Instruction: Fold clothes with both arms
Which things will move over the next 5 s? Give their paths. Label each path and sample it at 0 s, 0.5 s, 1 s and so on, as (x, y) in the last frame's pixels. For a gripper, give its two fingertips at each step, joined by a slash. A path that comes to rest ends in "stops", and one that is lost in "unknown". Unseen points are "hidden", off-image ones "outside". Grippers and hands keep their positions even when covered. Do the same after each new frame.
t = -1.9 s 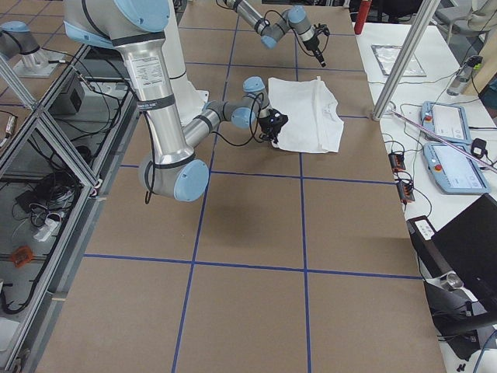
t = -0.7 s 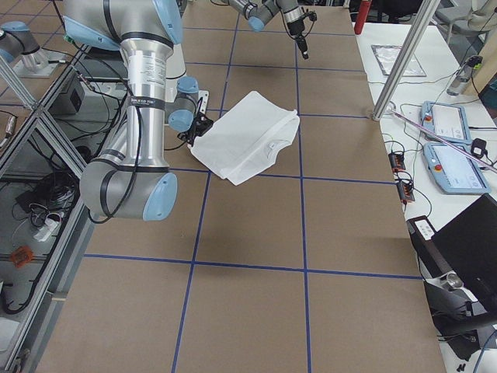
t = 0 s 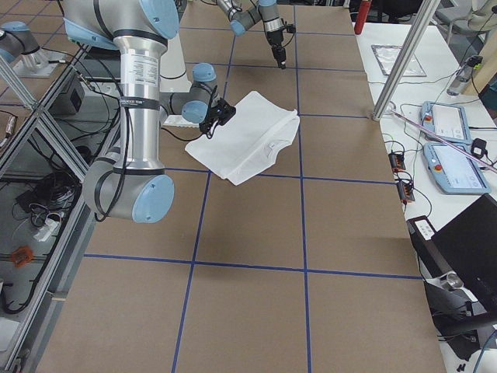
white T-shirt: (244, 138) (244, 138) (244, 138) (244, 138) (244, 138) (244, 138) (244, 138) (257, 130) (271, 122) (284, 114) (286, 112)
robot's left gripper: (279, 69)/(282, 71) (259, 79)/(263, 80) (252, 88)/(257, 90) (253, 92)/(257, 94) (250, 90)/(254, 93) (247, 92)/(251, 95) (247, 94)/(249, 96) (251, 95)/(252, 95) (269, 86)/(269, 86) (309, 80)/(309, 80) (332, 83)/(333, 83)
robot's right gripper: (226, 122)/(213, 134) (261, 115)/(249, 130) (266, 117)/(255, 132) (267, 118)/(256, 134) (267, 119)/(256, 134) (267, 121)/(256, 136) (268, 122)/(257, 138) (268, 124)/(257, 139) (268, 125)/(257, 140) (268, 125)/(257, 140) (272, 116)/(261, 131)

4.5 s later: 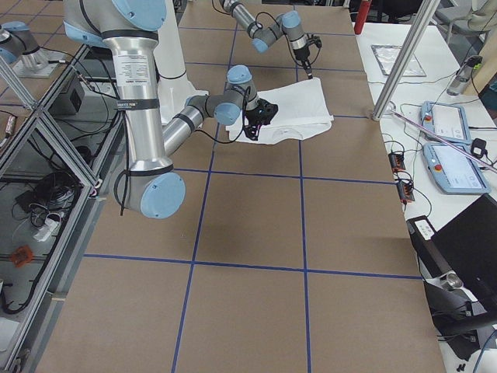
robot's left gripper: (310, 80)/(310, 80) (332, 83)/(333, 83) (329, 71)/(331, 76) (321, 60)/(322, 65) (320, 58)/(320, 63) (318, 57)/(319, 61) (318, 56)/(318, 61) (318, 55)/(318, 59) (318, 55)/(318, 59) (317, 53)/(319, 57) (316, 50)/(317, 54)
robot's right gripper: (268, 125)/(257, 140) (272, 115)/(261, 131) (263, 106)/(255, 121) (248, 104)/(247, 116) (241, 108)/(245, 118) (241, 112)/(245, 122) (238, 123)/(243, 133) (238, 123)/(241, 134) (248, 110)/(238, 123) (248, 110)/(234, 121) (247, 115)/(235, 124)

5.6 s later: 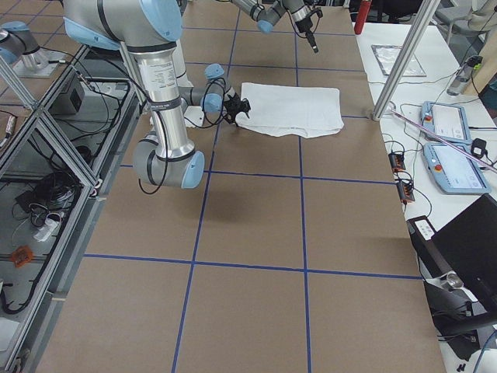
white T-shirt: (290, 110) (290, 110) (290, 110) (290, 112) (289, 113) (289, 113) (289, 113) (289, 113) (289, 113) (287, 112) (280, 110)
robot's left gripper: (315, 49)/(316, 53) (312, 47)/(313, 51) (312, 48)/(313, 51) (302, 57)/(305, 59) (268, 73)/(272, 73) (246, 81)/(251, 82) (241, 87)/(245, 88) (240, 89)/(243, 90) (239, 90)/(241, 91) (239, 89)/(239, 89) (232, 75)/(232, 75)
robot's right gripper: (248, 118)/(238, 126) (247, 119)/(239, 125) (244, 121)/(242, 122) (244, 119)/(242, 120) (243, 123)/(241, 123) (242, 122)/(241, 123) (242, 122)/(241, 123) (242, 122)/(241, 123) (242, 120)/(241, 121) (242, 120)/(241, 121) (236, 115)/(235, 116)

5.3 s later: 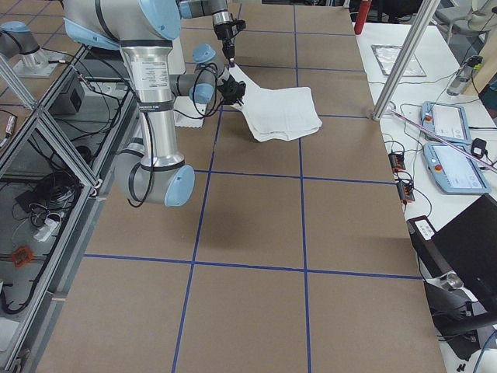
white T-shirt: (276, 108) (282, 109) (287, 109) (292, 110) stops
robot's left gripper: (234, 69)/(234, 69) (262, 70)/(262, 70) (287, 73)/(287, 73) (302, 77)/(302, 77) (324, 70)/(327, 72) (327, 59)/(331, 64) (322, 39)/(321, 45) (310, 10)/(307, 16) (305, 0)/(300, 6) outside outside
robot's right gripper: (243, 104)/(242, 105) (273, 97)/(272, 98) (294, 101)/(293, 102) (305, 106)/(304, 107) (326, 108)/(320, 115) (344, 118)/(334, 133) (346, 157)/(342, 176) (339, 199)/(338, 224) (324, 219)/(326, 246) (322, 225)/(326, 252) (315, 227)/(321, 255)

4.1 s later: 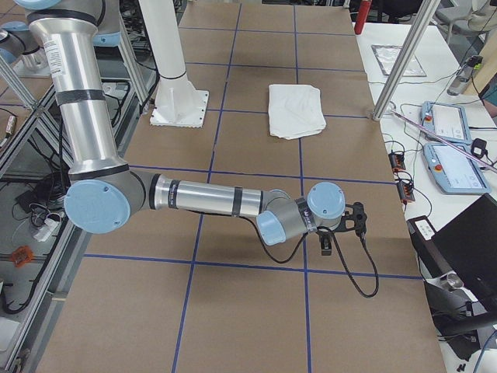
robot's left gripper: outside/(299, 5) outside outside outside outside outside outside outside outside outside outside/(289, 2)
robot's right gripper: (323, 220)/(325, 247) (322, 226)/(326, 253) (311, 227)/(317, 255) (297, 229)/(302, 256) (289, 233)/(294, 260) (275, 238)/(278, 265) (263, 247)/(264, 274) (265, 234)/(266, 261) (265, 230)/(267, 256) stops

